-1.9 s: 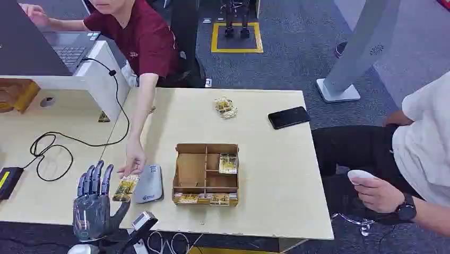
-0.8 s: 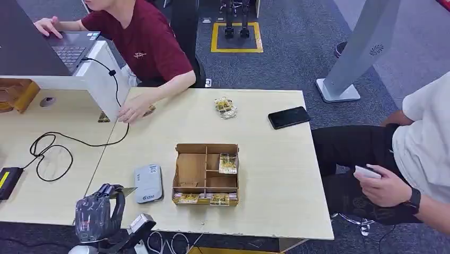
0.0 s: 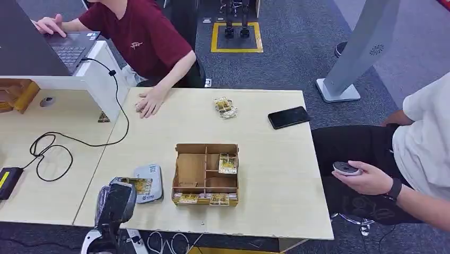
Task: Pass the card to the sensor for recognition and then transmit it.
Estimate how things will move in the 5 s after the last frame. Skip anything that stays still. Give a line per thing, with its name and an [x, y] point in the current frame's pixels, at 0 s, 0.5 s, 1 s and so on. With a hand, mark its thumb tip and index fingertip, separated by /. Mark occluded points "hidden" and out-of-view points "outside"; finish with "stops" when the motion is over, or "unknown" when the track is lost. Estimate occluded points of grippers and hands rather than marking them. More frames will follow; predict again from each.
yellow printed card: [134, 186] [129, 177] [134, 185] [135, 185] [136, 185] [135, 183] [131, 174] [114, 141] [110, 135] [114, 129] [139, 113]
white handheld controller: [347, 169] [338, 173] [331, 175] [330, 171] [334, 165] [345, 154] [351, 144] [338, 137] [332, 143] [356, 144] hidden
left robot hand: [123, 186]/[119, 179] [118, 178]/[114, 172] [125, 186]/[120, 179] [129, 185]/[124, 180] [131, 185]/[126, 180] [128, 183]/[123, 178] [123, 175]/[118, 168] [110, 142]/[104, 136] [107, 135]/[105, 130] [109, 140]/[90, 119] [106, 155]/[91, 121]
human hand in image, maroon-shirt person on the right: [139, 95]/[136, 109] [137, 99]/[137, 111] [137, 100]/[138, 112] [137, 99]/[137, 111] [138, 103]/[139, 115] [142, 115]/[143, 125] [144, 125]/[147, 133] [139, 126]/[141, 134] [121, 125]/[121, 132] [126, 122]/[123, 130] [144, 103]/[143, 111]
human hand in image, maroon-shirt person on the left: [60, 14]/[65, 35] [57, 16]/[64, 36] [58, 17]/[65, 36] [55, 14]/[62, 34] [55, 13]/[61, 34] [58, 14]/[65, 35] [60, 15]/[67, 35] [54, 11]/[61, 32] [51, 11]/[58, 33] stops
human hand with wristwatch, white-shirt person on the right: [349, 162]/[333, 173] [339, 166]/[326, 178] [332, 168]/[321, 180] [331, 164]/[320, 176] [335, 157]/[323, 168] [345, 145]/[333, 156] [352, 134]/[339, 144] [345, 131]/[328, 137] [336, 136]/[320, 144] [360, 137]/[343, 143] [395, 128]/[390, 139]

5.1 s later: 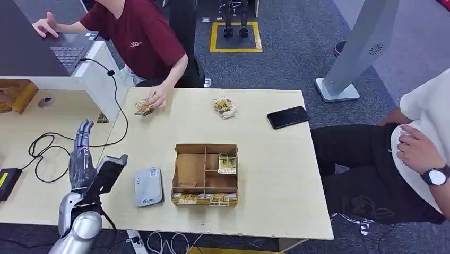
white handheld controller: hidden hidden [386, 145] [372, 147] [358, 149] [353, 152] [354, 151] [355, 148] [358, 146] [359, 144] [360, 143]
left robot hand: [105, 159]/[92, 122] [167, 199]/[148, 154] [189, 228]/[183, 191] [197, 236]/[199, 206] [198, 236]/[205, 205] [190, 229]/[197, 197] [184, 222]/[186, 189] [182, 220]/[183, 187] [183, 217]/[181, 183] stops
human hand in image, maroon-shirt person on the right: [148, 99]/[147, 106] [146, 92]/[148, 98] [145, 97]/[144, 104] [142, 97]/[144, 105] [137, 98]/[144, 106] [139, 98]/[144, 105] [139, 97]/[143, 105] [137, 98]/[146, 106] [131, 101]/[143, 110] [131, 102]/[137, 111] [134, 101]/[134, 109]
human hand in image, maroon-shirt person on the left: [49, 13]/[57, 36] [53, 15]/[60, 39] [56, 17]/[62, 39] [57, 18]/[64, 39] [57, 18]/[64, 39] [53, 16]/[61, 39] [51, 15]/[61, 38] [48, 13]/[60, 36] [49, 15]/[60, 38] [49, 15]/[59, 37] [52, 18]/[58, 42]
human hand with wristwatch, white-shirt person on the right: [402, 126]/[399, 138] [390, 134]/[388, 145] [381, 139]/[379, 149] [365, 142]/[364, 151] [351, 146]/[350, 154] [346, 149]/[345, 158] [346, 147]/[346, 156] [348, 144]/[347, 154] [351, 142]/[350, 152] [353, 139]/[350, 149] [354, 139]/[351, 148]

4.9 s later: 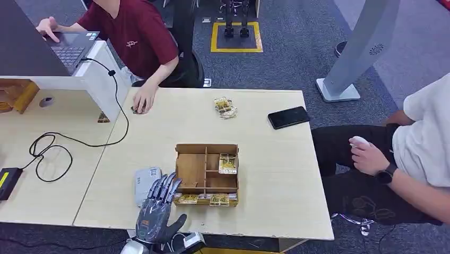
yellow printed card: [188, 199] [188, 199] [188, 199] [187, 200] [186, 194] [184, 179] [146, 140] [116, 115] [114, 116] [126, 109] [138, 104]
white handheld controller: [360, 143] [359, 143] [360, 145] [362, 145] [374, 132] [397, 105] [370, 110] [347, 119] [345, 137] [373, 218] hidden
left robot hand: [185, 215]/[180, 180] [186, 215]/[181, 180] [186, 211]/[182, 185] [183, 204]/[181, 192] [178, 195]/[178, 190] [173, 181]/[175, 176] [139, 142]/[141, 137] [112, 116]/[113, 111] [112, 120]/[110, 111] [89, 135]/[51, 100] [30, 189]/[0, 200]
human hand in image, maroon-shirt person on the right: [134, 101]/[134, 109] [134, 100]/[135, 108] [135, 99]/[135, 107] [135, 97]/[135, 106] [134, 98]/[135, 106] [133, 101]/[134, 109] [137, 94]/[135, 102] [134, 98]/[131, 106] [130, 111]/[125, 118] [134, 102]/[129, 106] [143, 93]/[142, 101]
human hand in image, maroon-shirt person on the left: [52, 18]/[58, 41] [53, 20]/[57, 42] [49, 20]/[56, 41] [45, 19]/[55, 40] [46, 17]/[55, 39] [46, 14]/[55, 38] [45, 14]/[54, 38] [43, 15]/[51, 38] [41, 15]/[49, 39] [44, 17]/[53, 38] [40, 23]/[54, 39]
human hand with wristwatch, white-shirt person on the right: [354, 139]/[351, 148] [354, 139]/[351, 149] [360, 142]/[351, 147] [368, 143]/[353, 145] [380, 130]/[364, 132] [400, 104]/[384, 106] [376, 109]/[357, 111] [356, 119]/[335, 121] [352, 132]/[334, 140] [366, 206]/[367, 224] outside

